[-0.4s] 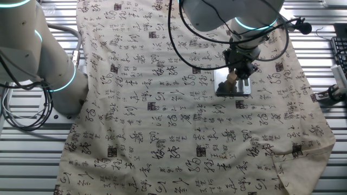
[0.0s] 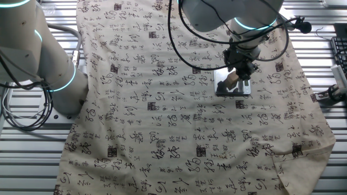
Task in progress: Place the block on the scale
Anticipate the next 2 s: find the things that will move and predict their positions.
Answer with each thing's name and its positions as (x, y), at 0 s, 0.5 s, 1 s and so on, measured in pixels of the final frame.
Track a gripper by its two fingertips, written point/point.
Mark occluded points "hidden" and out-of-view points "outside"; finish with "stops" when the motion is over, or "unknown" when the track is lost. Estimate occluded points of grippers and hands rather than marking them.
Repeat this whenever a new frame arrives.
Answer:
gripper: (232, 72)/(238, 78) (231, 72)/(239, 79) (231, 67)/(242, 77) (232, 57)/(244, 68) (233, 52)/(242, 61)

